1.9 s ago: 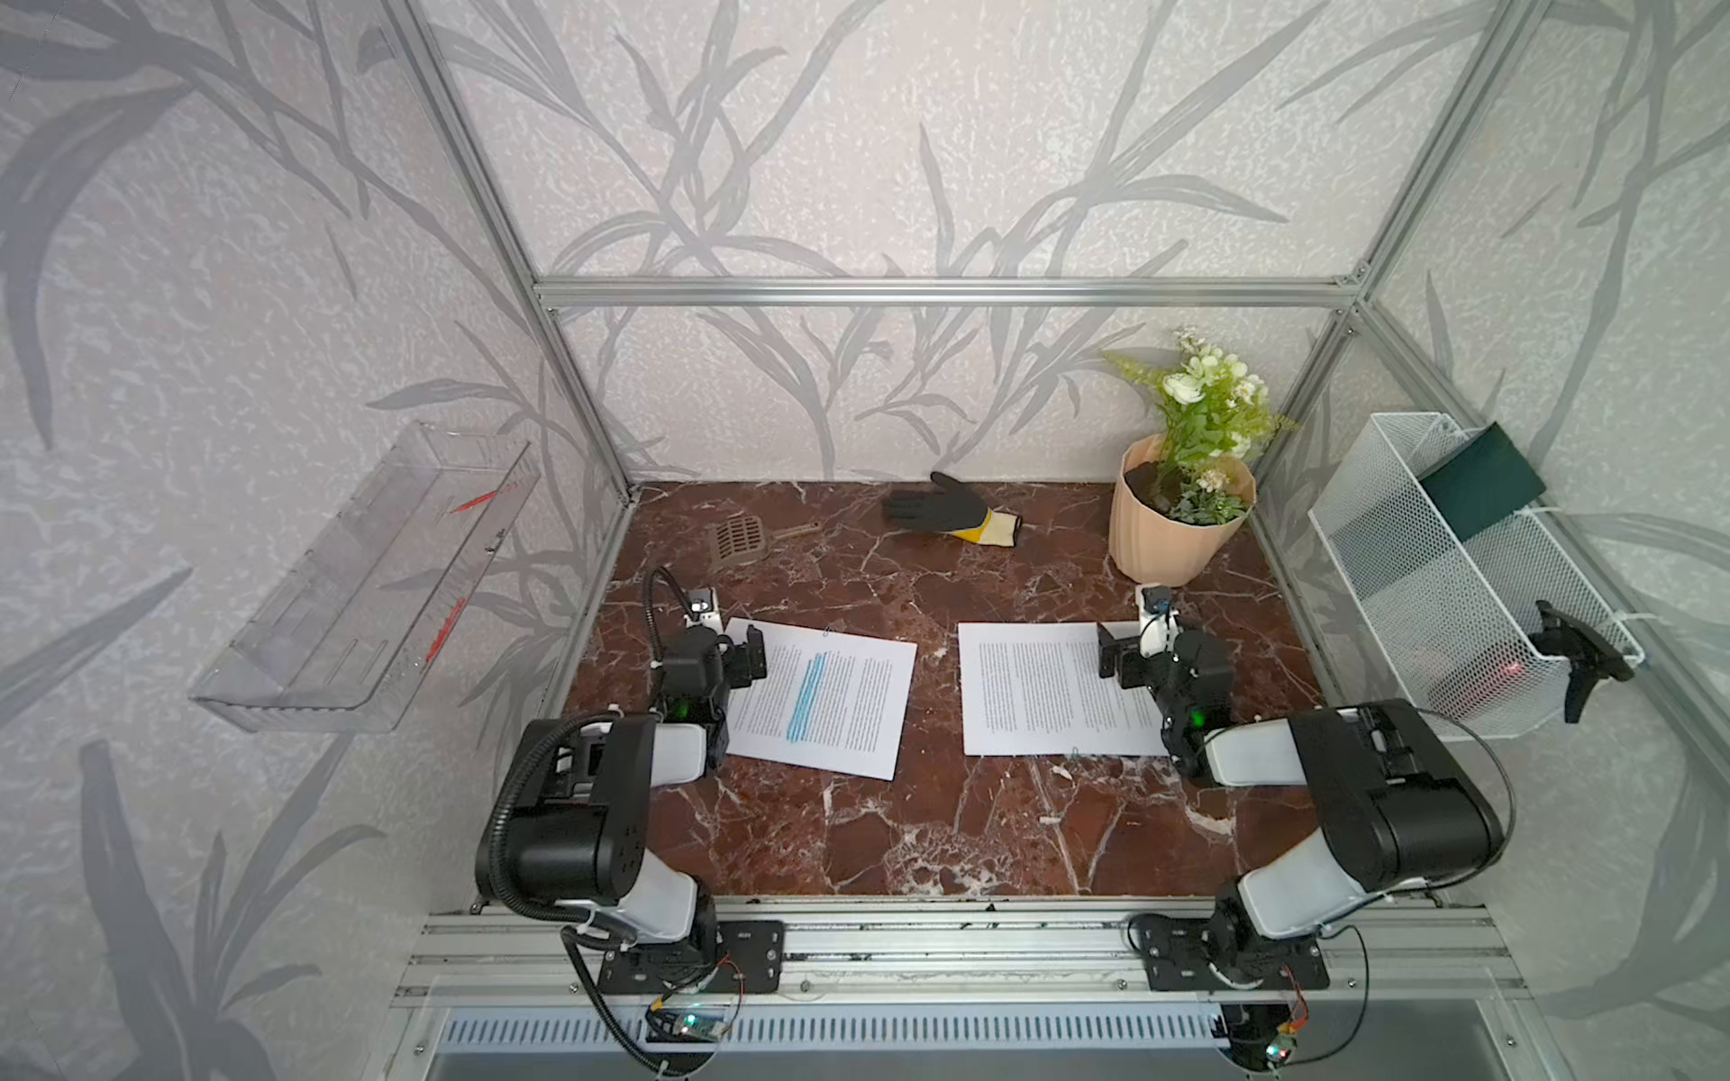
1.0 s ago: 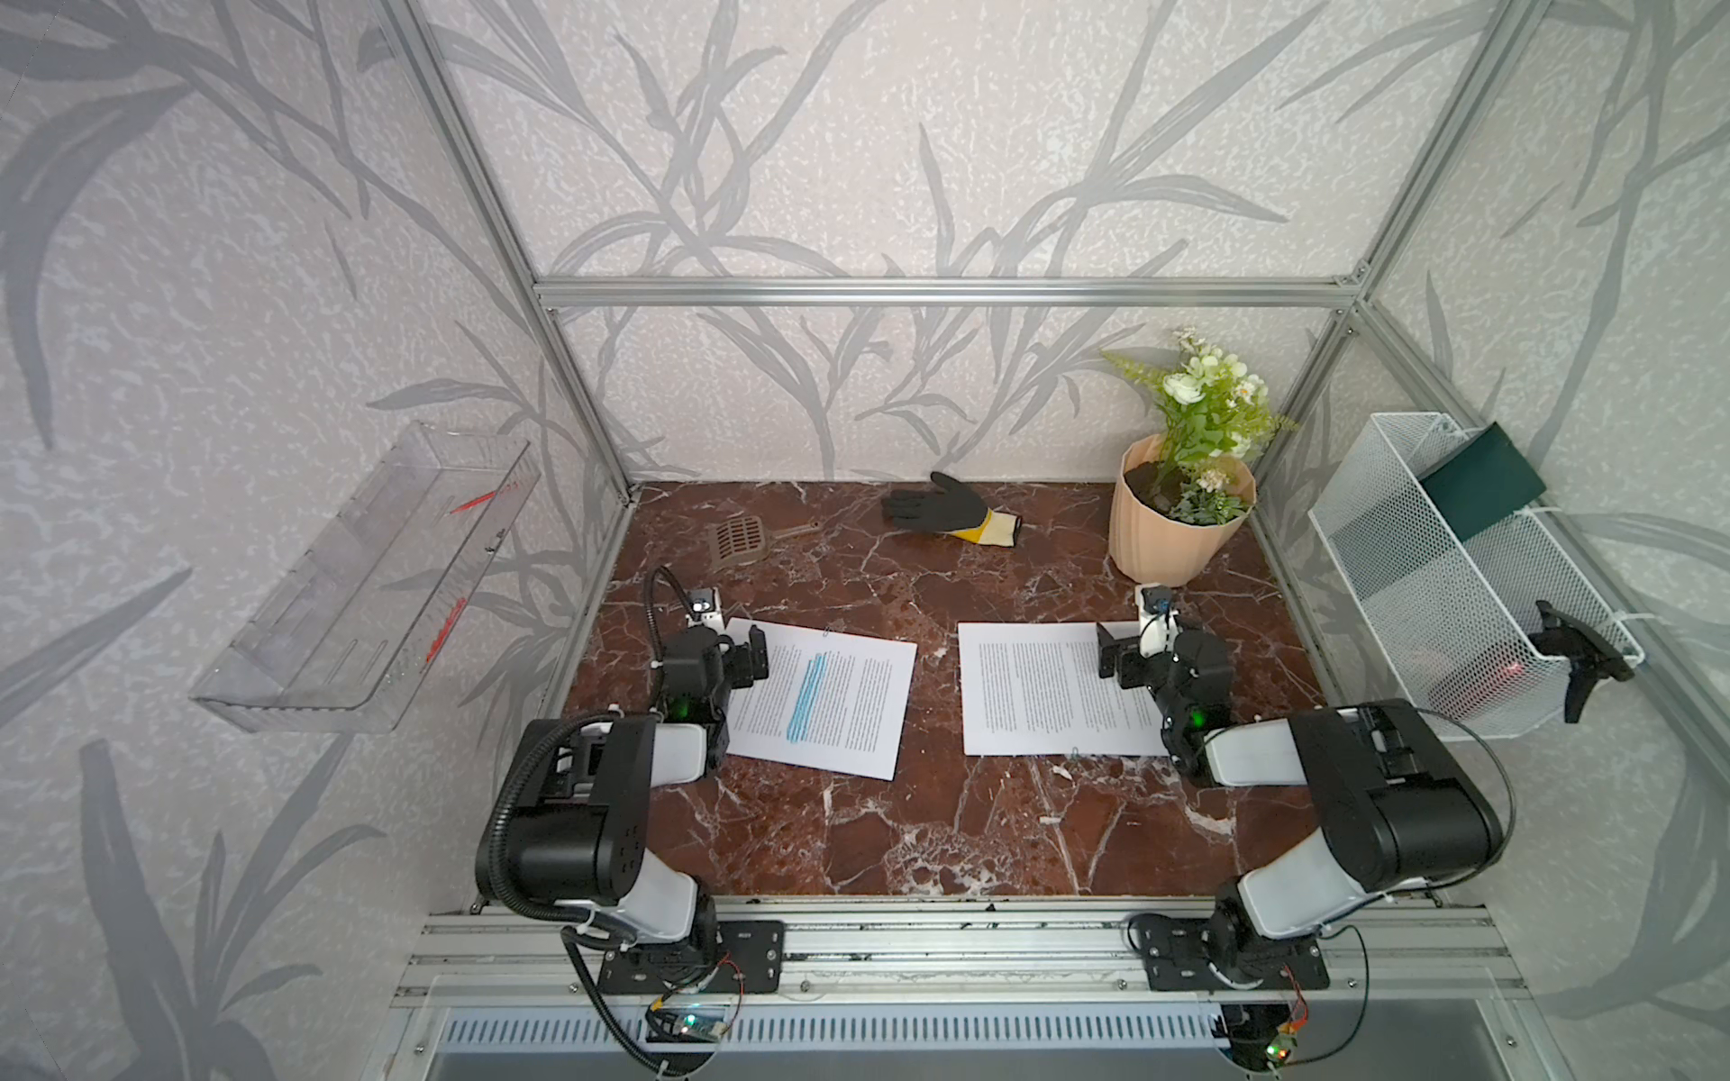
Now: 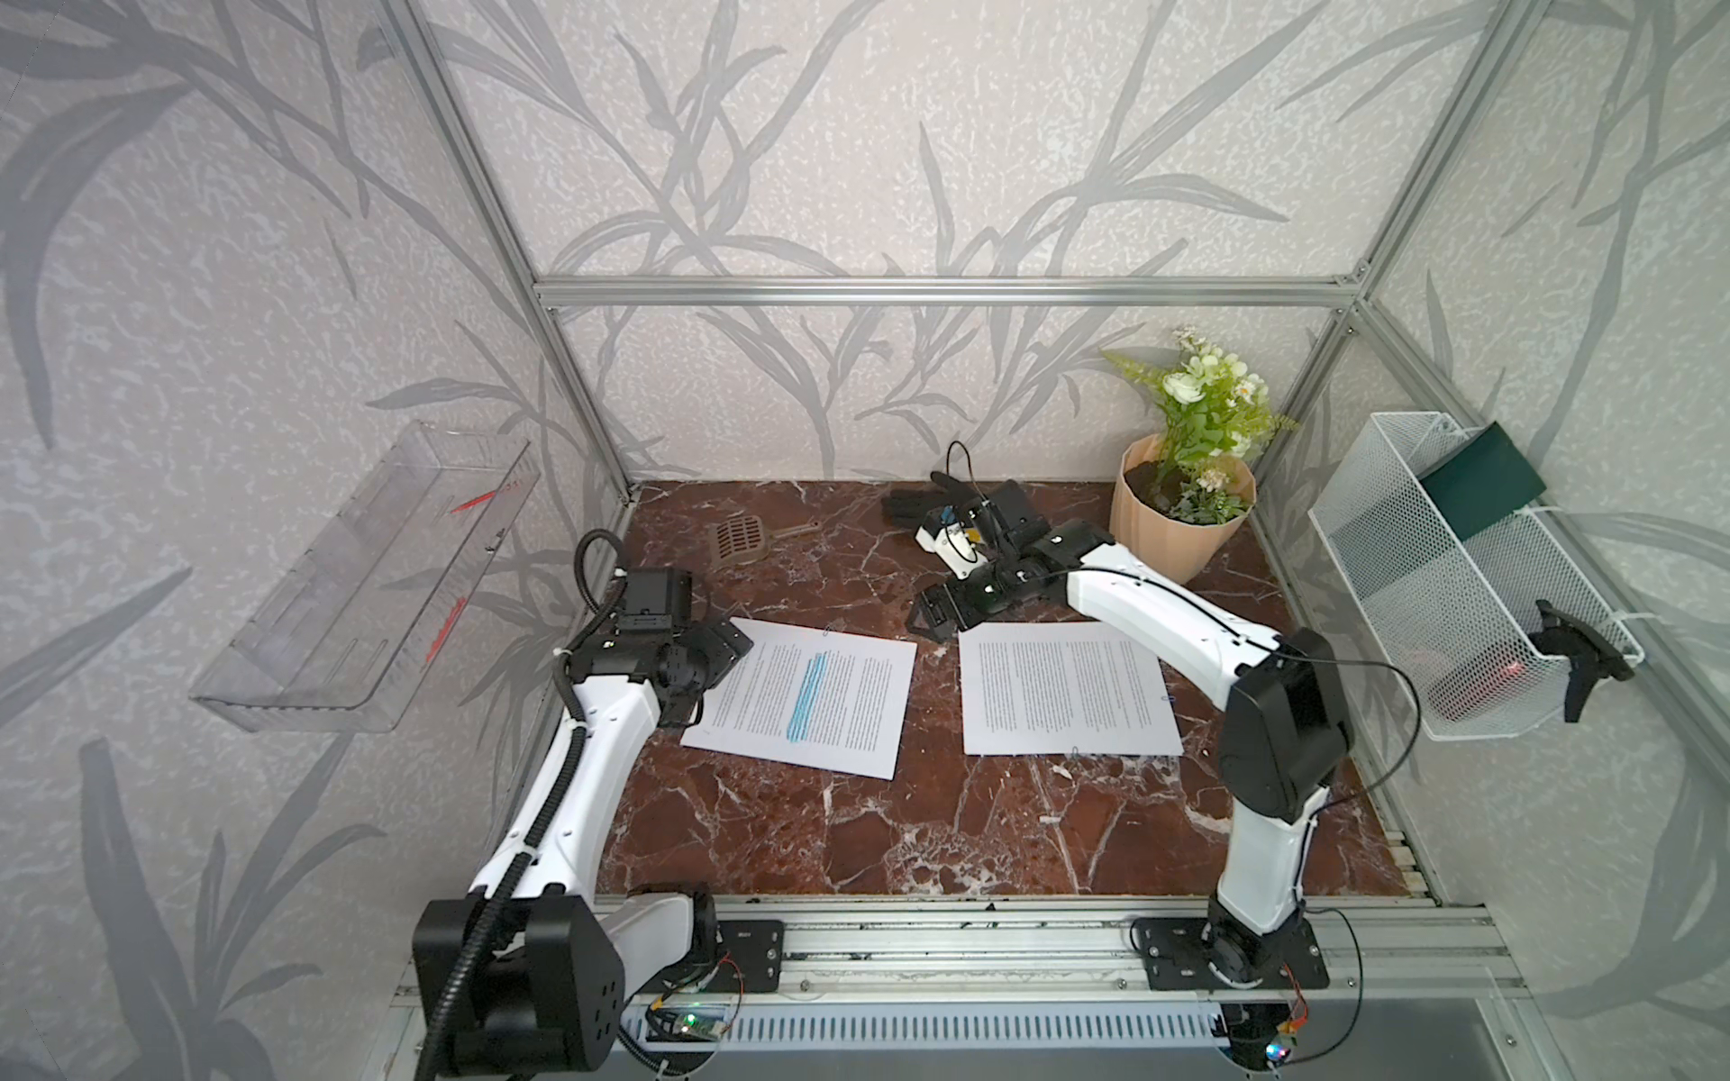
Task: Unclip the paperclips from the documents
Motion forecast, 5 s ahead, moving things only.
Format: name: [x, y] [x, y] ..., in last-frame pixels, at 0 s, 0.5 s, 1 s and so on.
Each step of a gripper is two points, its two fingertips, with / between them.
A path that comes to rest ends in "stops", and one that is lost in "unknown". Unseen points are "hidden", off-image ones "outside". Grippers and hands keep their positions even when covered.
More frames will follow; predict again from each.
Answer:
robot's left gripper: [686, 704]/[734, 647] [733, 768]/[766, 706] [741, 758]/[770, 703] [740, 751]/[769, 703] [736, 751]/[770, 706] [734, 724]/[775, 692] [659, 699]/[706, 660] [681, 720]/[716, 672] [712, 686]/[748, 645] [732, 636]/[779, 606] [697, 658]/[741, 616]
robot's right gripper: [909, 627]/[956, 604] [871, 659]/[912, 640] [877, 655]/[918, 632] [874, 664]/[904, 650] [874, 673]/[905, 663] [904, 657]/[934, 656] [883, 659]/[919, 644] [884, 663]/[915, 650] [917, 697]/[938, 689] [947, 704]/[988, 686] [882, 652]/[920, 637]

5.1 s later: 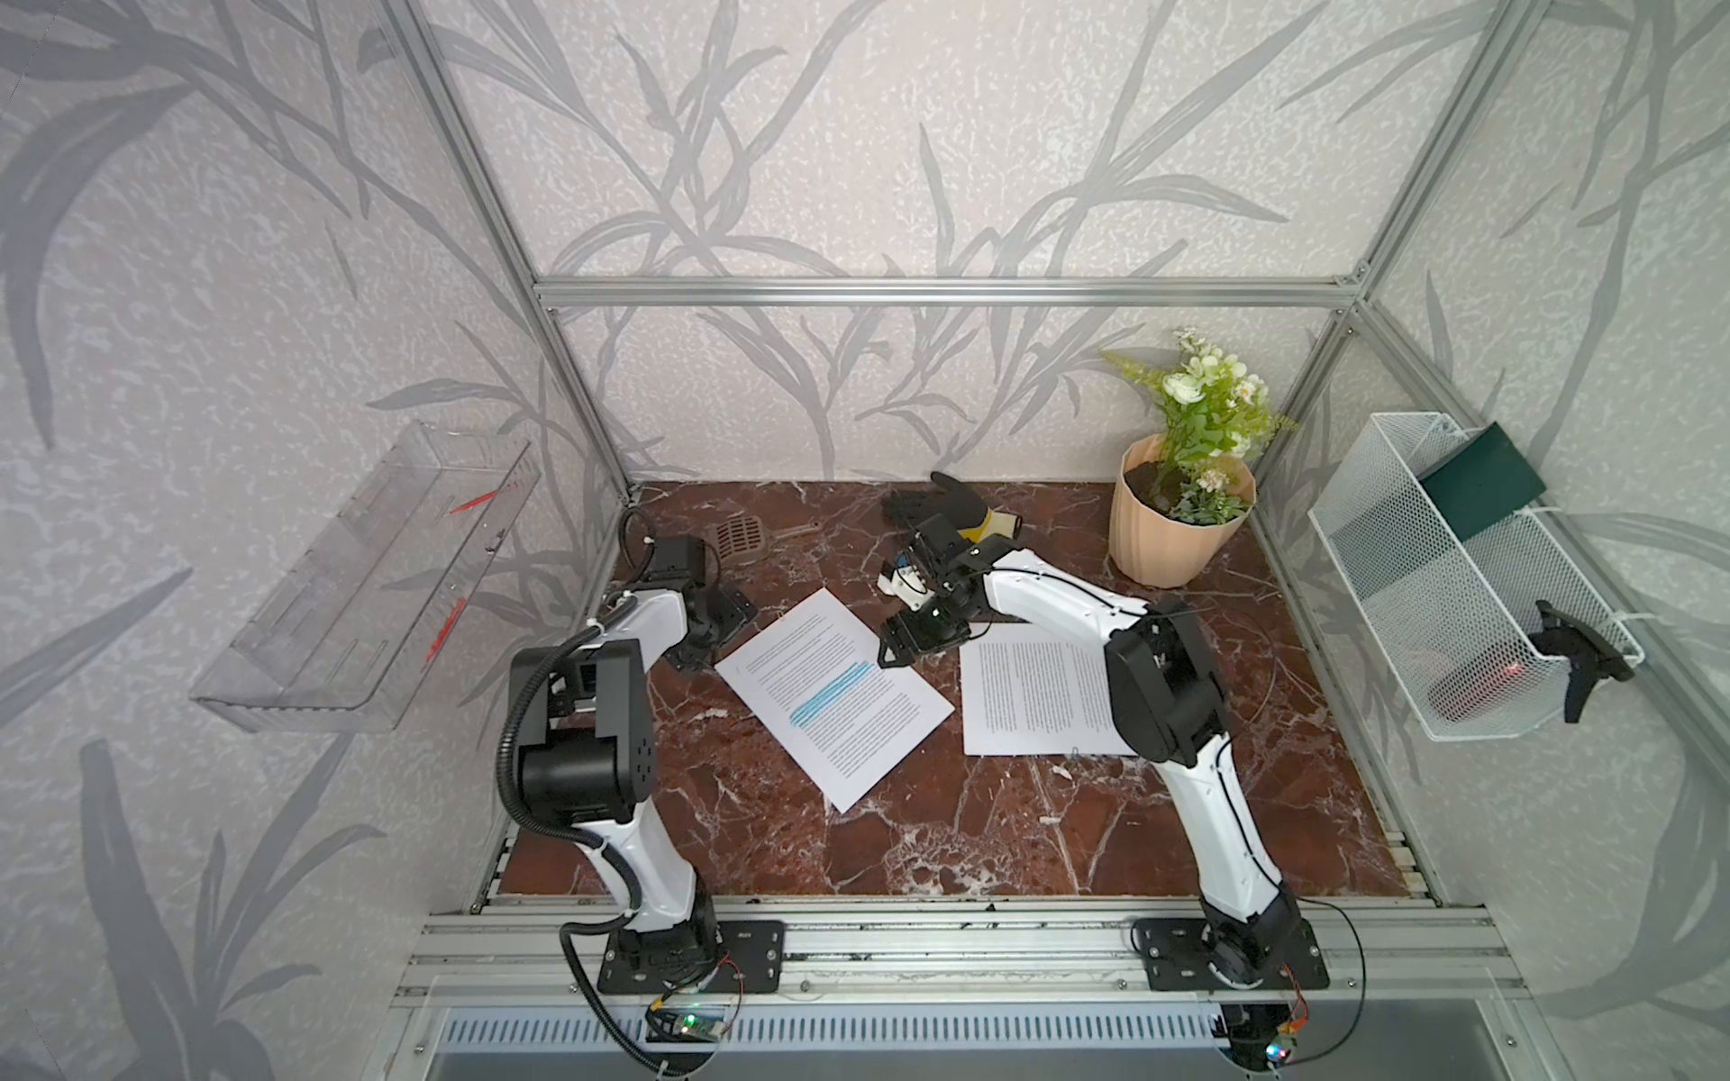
document with blue highlight: [833, 697] [833, 697] [854, 705] [857, 706] [860, 707] [863, 711] [866, 719] [869, 728] [877, 731] [894, 727] [900, 727]
robot's left gripper: [703, 660]/[745, 618] [703, 653]/[744, 610] [749, 662]/[781, 615] [766, 668]/[791, 615] [726, 704]/[763, 651] [733, 705]/[768, 652] [751, 673]/[781, 622] [769, 661]/[796, 613] [791, 678]/[814, 624] [786, 673]/[809, 619] [770, 678]/[806, 627]
robot's right gripper: [881, 663]/[919, 649] [881, 673]/[920, 658] [878, 676]/[920, 661] [878, 678]/[920, 662] [860, 634]/[900, 612] [852, 627]/[889, 606] [840, 647]/[872, 631] [836, 655]/[867, 644] [843, 647]/[881, 631] [862, 619]/[902, 601] [904, 667]/[946, 649]

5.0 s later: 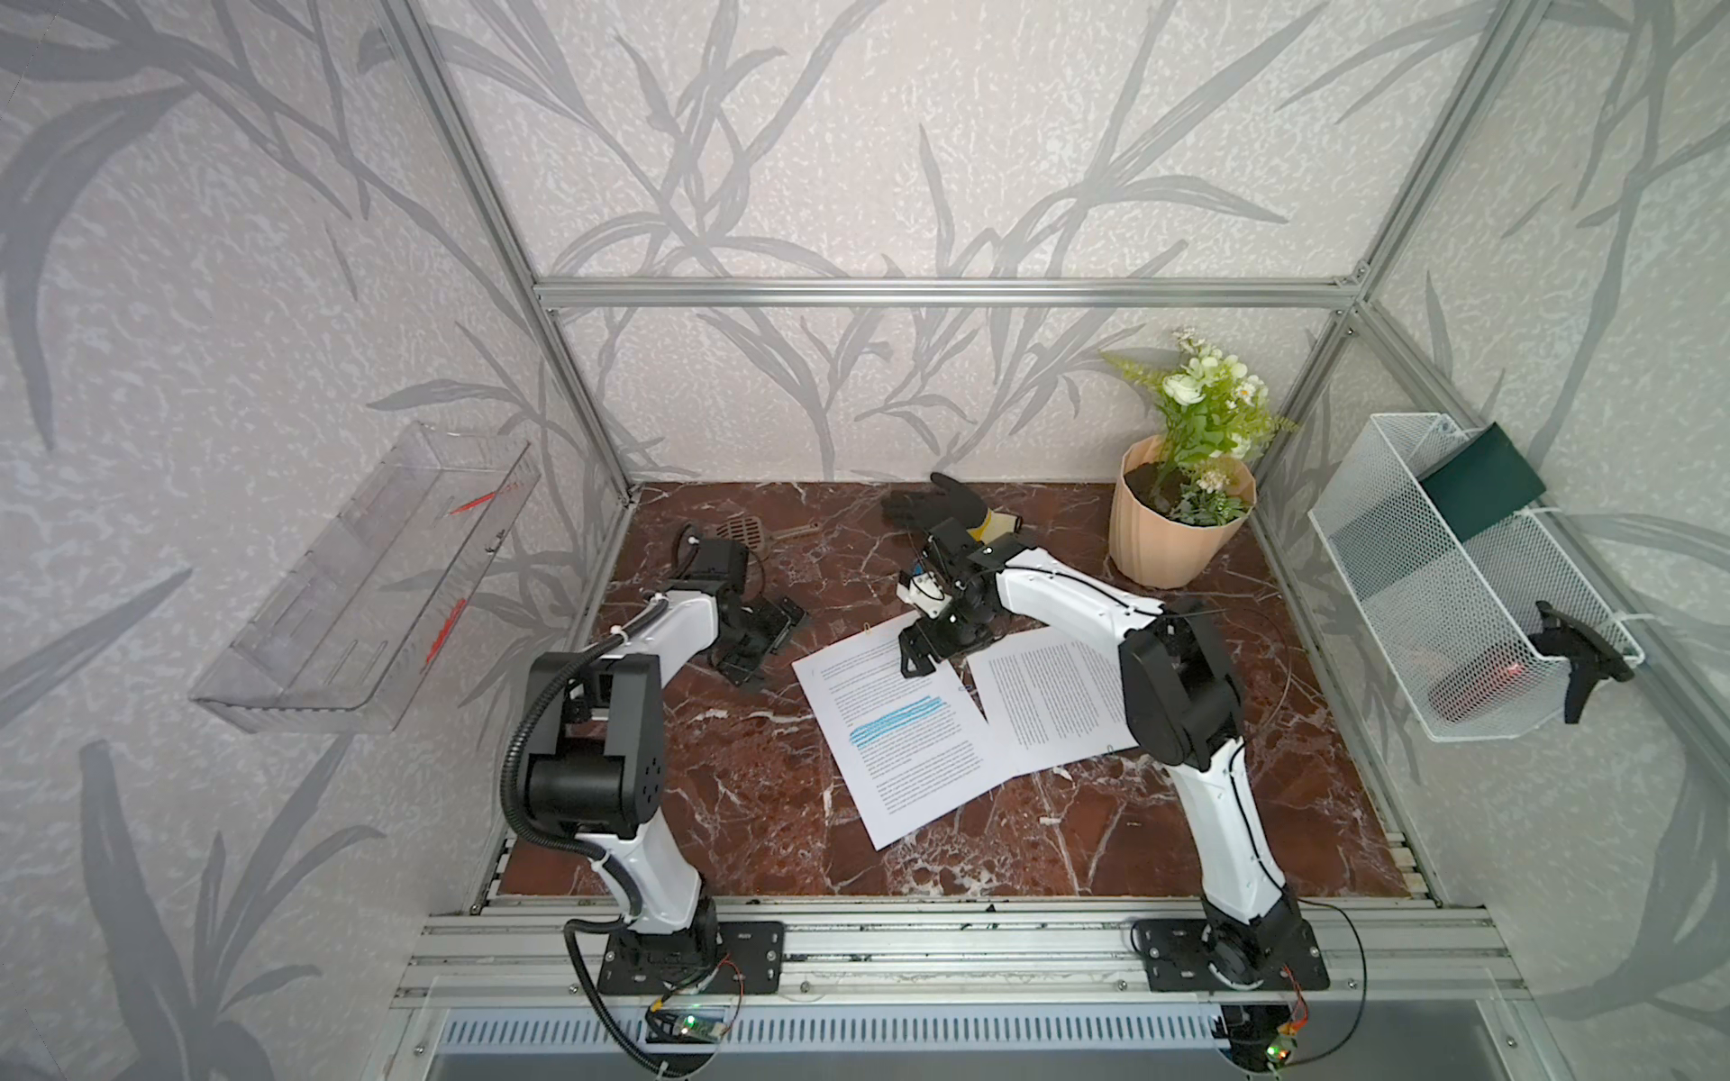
document with blue highlight: [900, 727] [900, 726] [906, 723] [916, 723] [924, 724] [923, 724] [929, 731] stops
robot's left gripper: [773, 679]/[808, 628] [790, 686]/[834, 644] [831, 674]/[853, 621] [843, 668]/[845, 610] [849, 682]/[842, 624] [860, 661]/[849, 606] [855, 670]/[858, 643] [858, 670]/[859, 666] [851, 700]/[860, 688] [839, 736]/[859, 711] [842, 719]/[843, 718]

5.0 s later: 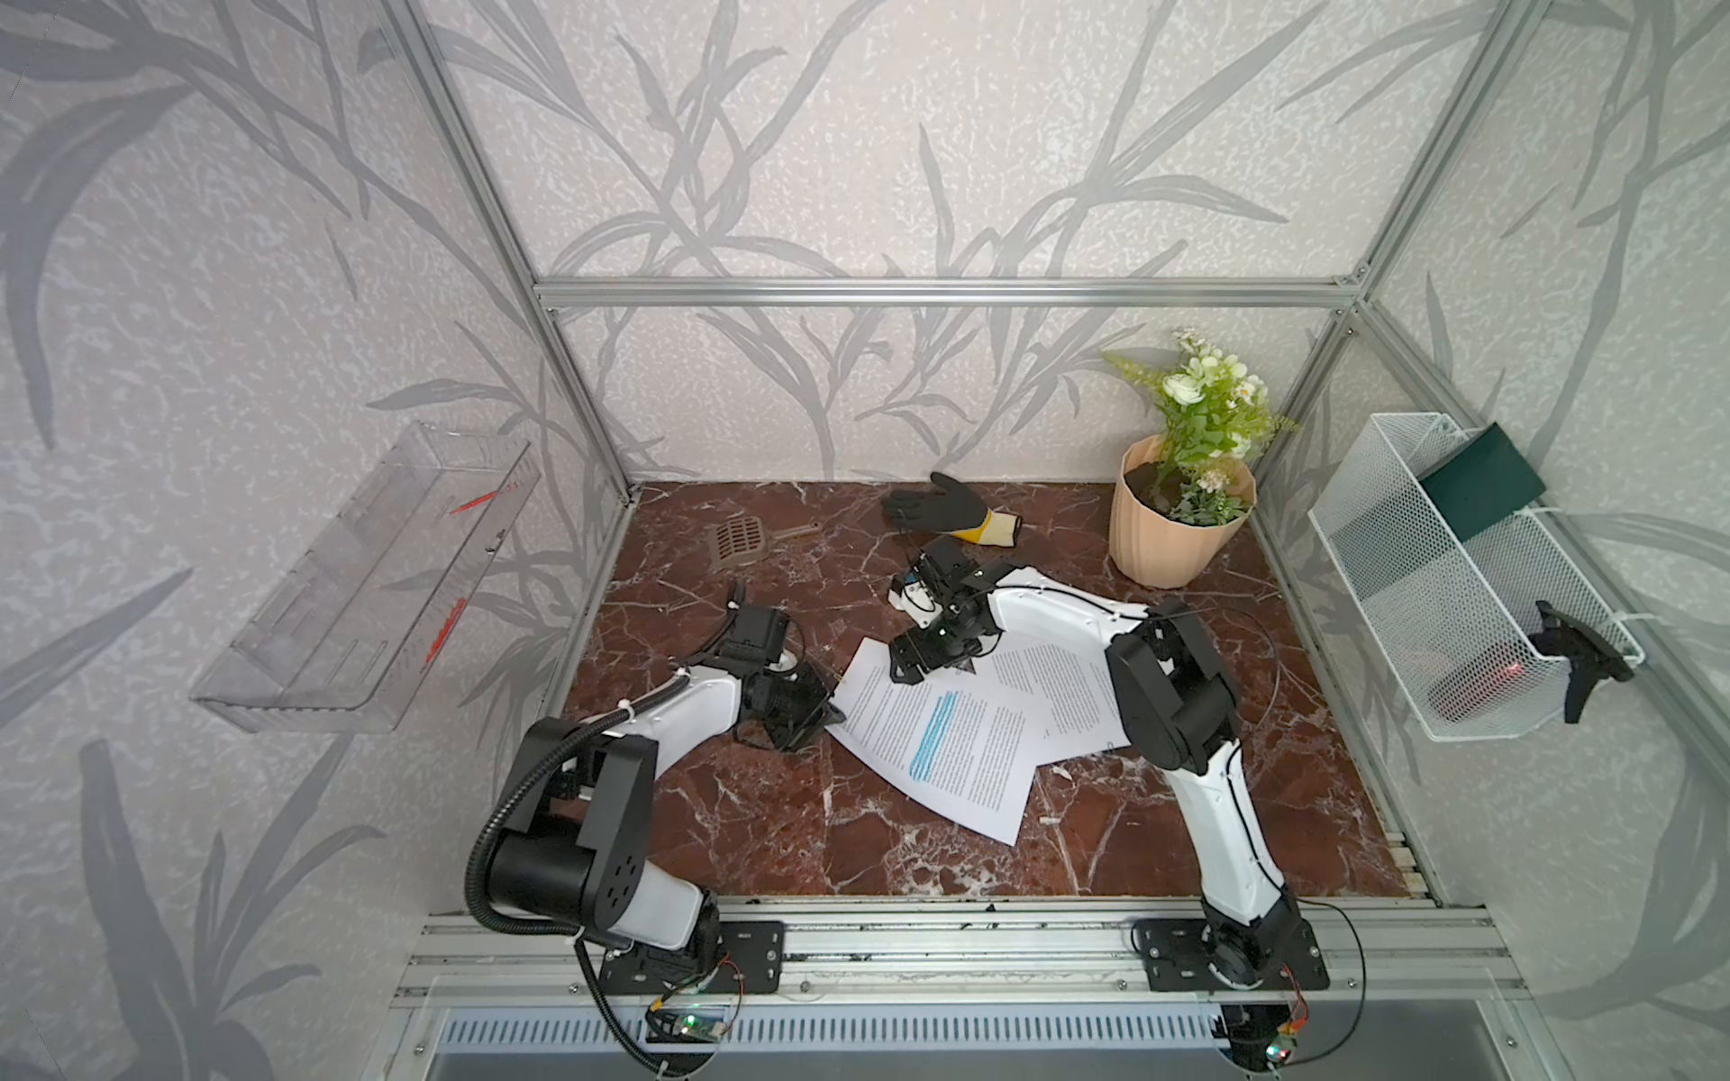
document with blue highlight: [941, 738] [908, 724] [843, 642] [843, 636] [855, 638] [857, 631] [861, 628] stops
robot's left gripper: [842, 720]/[843, 719] [825, 675]/[826, 675] [789, 611]/[791, 611] [802, 613]/[804, 614] [811, 601]/[811, 602] [815, 600]/[815, 602] [823, 596]/[825, 597] [816, 599]/[817, 600] [818, 605]/[819, 606] stops
robot's right gripper: [891, 681]/[933, 663] [897, 677]/[940, 662] [894, 578]/[943, 581] [855, 552]/[903, 575] [844, 567]/[878, 588] [848, 566]/[877, 586] [856, 574]/[881, 591] [873, 575]/[893, 589] [871, 579]/[886, 591] stops

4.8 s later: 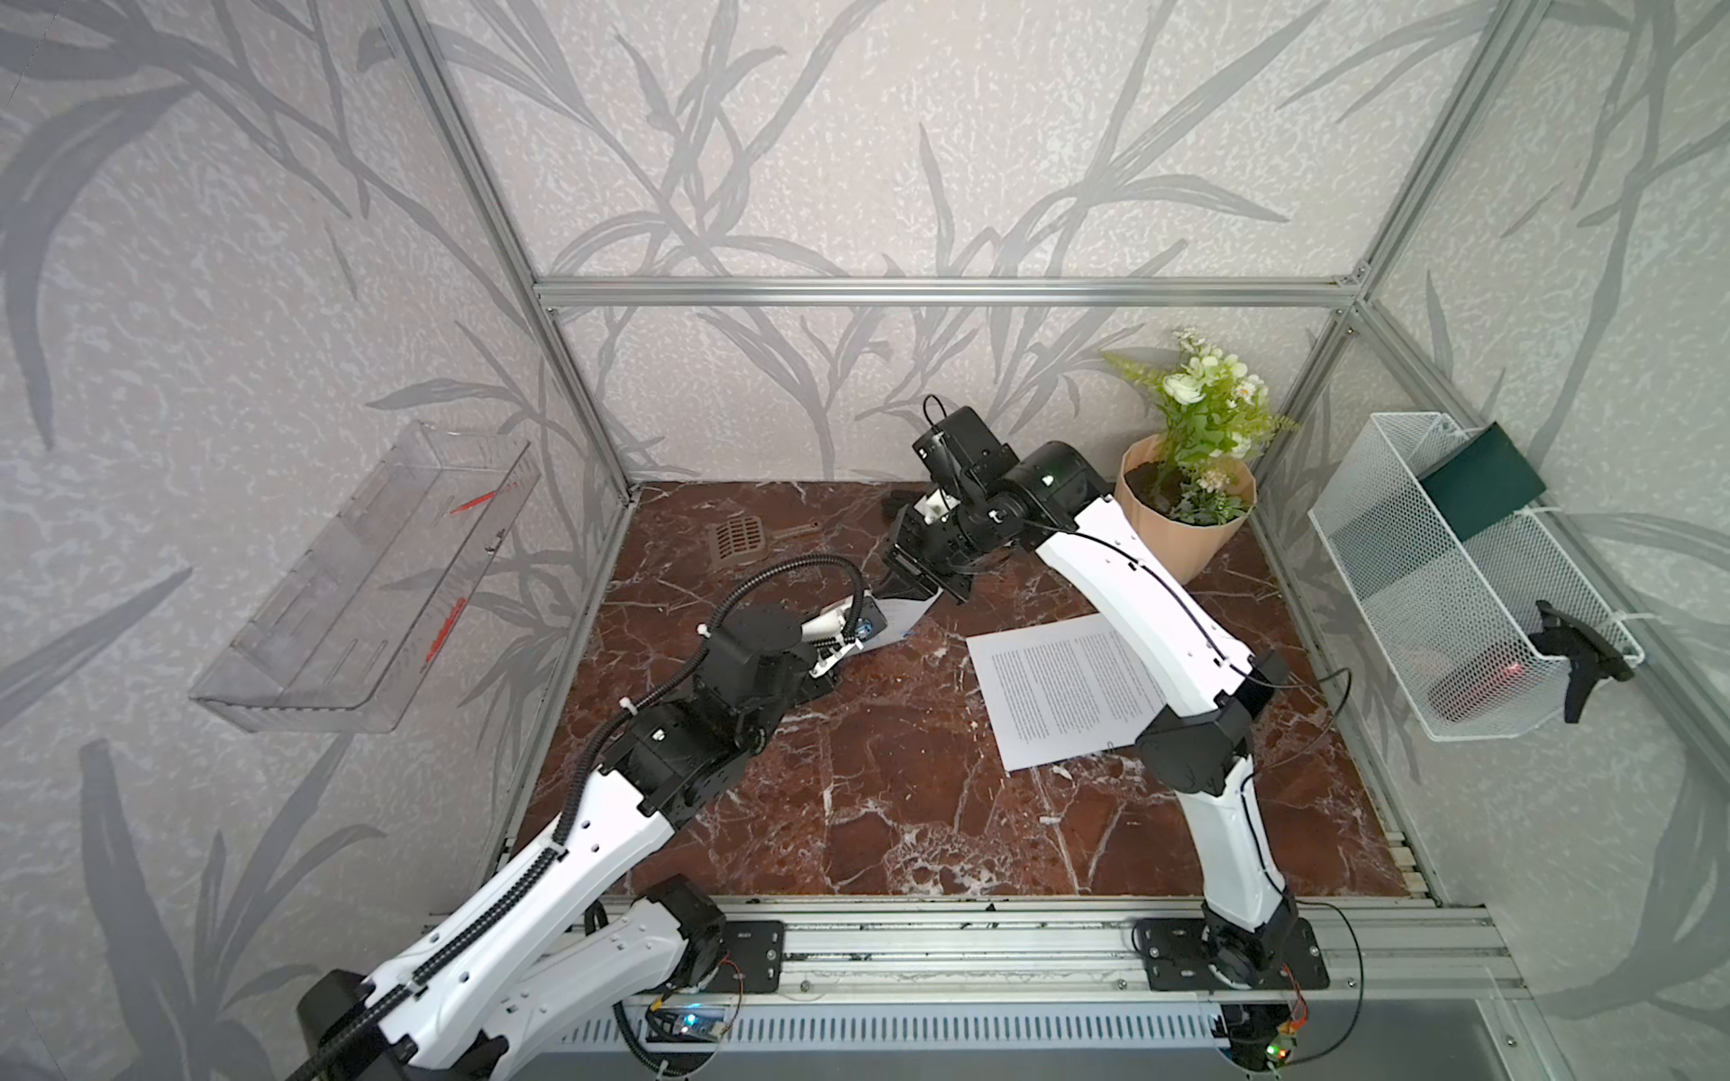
document with blue highlight: [873, 616] [868, 622] [873, 622] [889, 647] [910, 688] [927, 721] stops
robot's left gripper: [818, 613]/[819, 615] [816, 615]/[816, 617] [810, 622]/[811, 623] [819, 633]/[820, 634] [844, 654]/[845, 656] [874, 676]/[875, 678] stops
robot's right gripper: [875, 592]/[877, 594] [873, 591]/[875, 593] [882, 580]/[884, 581] [870, 552]/[909, 569] [948, 546]/[973, 533] [946, 584]/[946, 542] [942, 648]/[936, 603] [939, 675]/[935, 640] [939, 662]/[939, 639] stops

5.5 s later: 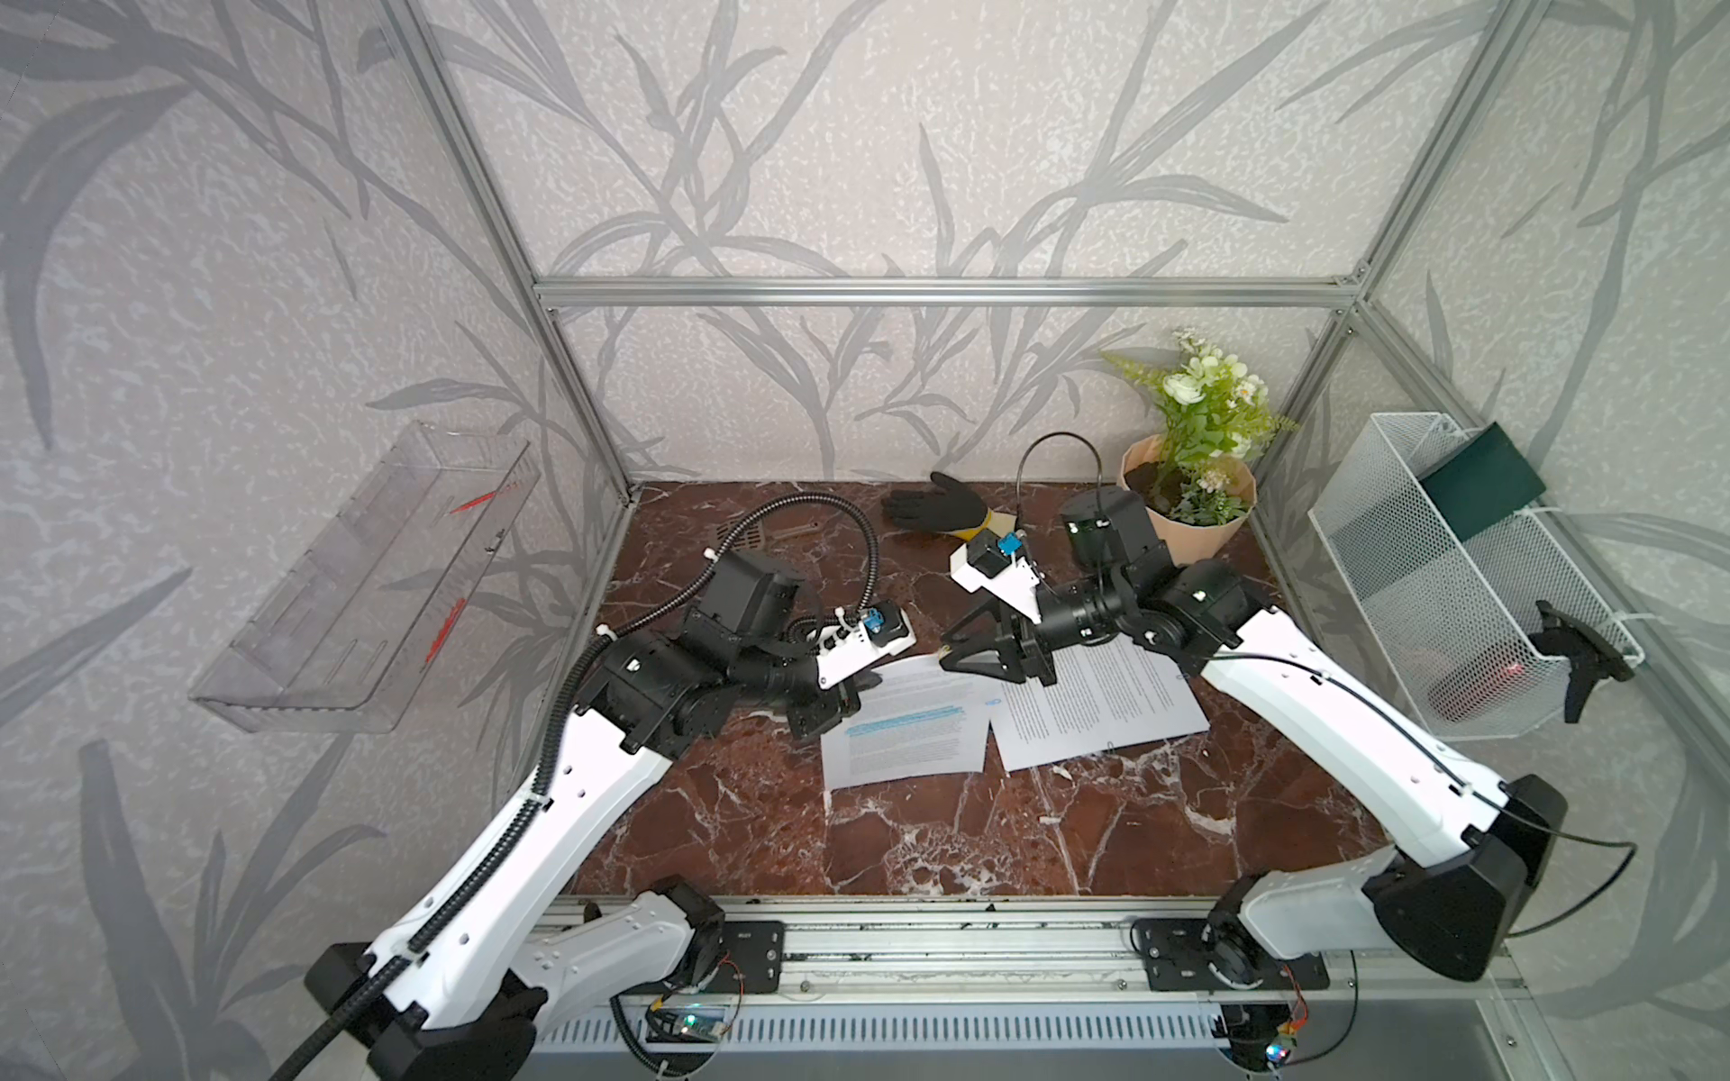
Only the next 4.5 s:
document with blue highlight: [908, 722] [908, 719] [908, 719] [908, 719] [912, 728] [912, 734] [889, 726] [866, 723] [846, 717] [839, 710]
small yellow paperclip: [935, 654] [935, 654] [934, 657] [932, 659] [930, 660] [928, 658] [937, 610] [924, 603] hidden hidden
robot's left gripper: [878, 680]/[878, 682] [878, 681]/[878, 682] [875, 682]/[876, 683] [875, 682]/[876, 684] [875, 683]/[875, 685] [871, 684]/[871, 686] [851, 687]/[851, 689] [825, 690]/[825, 692] [801, 687]/[802, 689] [795, 682]/[796, 684]
robot's right gripper: [942, 666]/[942, 641] [937, 654]/[939, 618] [935, 666]/[936, 644] [932, 663]/[933, 644] [930, 658]/[930, 656] [929, 656]/[929, 654] [934, 602]/[935, 600] [914, 603]/[915, 602] [910, 617]/[911, 617] [899, 609]/[936, 598]

